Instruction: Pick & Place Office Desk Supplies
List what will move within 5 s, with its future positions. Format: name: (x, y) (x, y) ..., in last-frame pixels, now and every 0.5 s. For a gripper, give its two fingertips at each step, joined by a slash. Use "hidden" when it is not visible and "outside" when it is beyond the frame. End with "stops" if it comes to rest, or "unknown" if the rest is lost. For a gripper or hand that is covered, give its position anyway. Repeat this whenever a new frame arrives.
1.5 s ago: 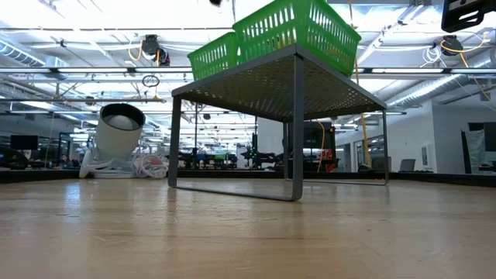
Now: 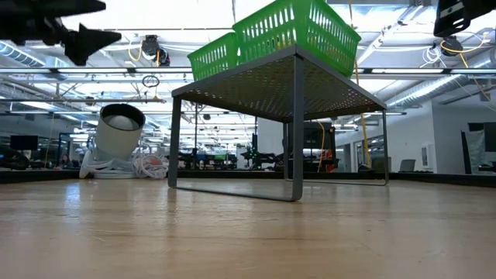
robot's left gripper: (121, 32)/(105, 3) (119, 54)/(100, 28) (119, 65)/(97, 38) stops
robot's right gripper: outside outside outside outside outside outside (464, 22)/(464, 22) (460, 32)/(460, 32) stops

